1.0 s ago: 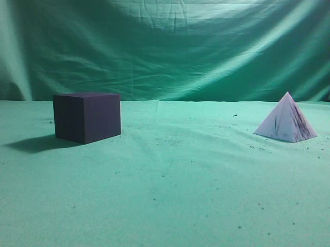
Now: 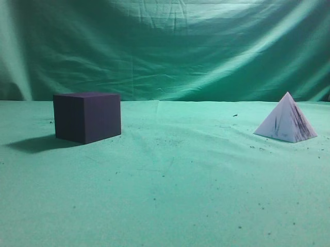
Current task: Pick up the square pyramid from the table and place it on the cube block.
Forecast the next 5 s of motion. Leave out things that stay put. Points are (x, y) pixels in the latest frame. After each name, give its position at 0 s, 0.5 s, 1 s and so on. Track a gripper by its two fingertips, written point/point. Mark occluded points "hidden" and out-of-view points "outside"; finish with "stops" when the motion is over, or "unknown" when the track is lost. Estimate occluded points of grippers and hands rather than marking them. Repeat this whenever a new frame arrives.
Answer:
white marbled pyramid: (286, 121) (286, 121) (286, 121) (286, 121) (286, 121) (273, 96) (255, 62) (200, 38) (86, 48) (88, 78) (87, 77)
black robot gripper: outside outside outside outside (256, 132)/(308, 125) (248, 106)/(293, 99) (237, 73)/(275, 65) (186, 48)/(220, 41) (70, 57)/(108, 53) (69, 79)/(111, 75) (54, 44)/(115, 47)

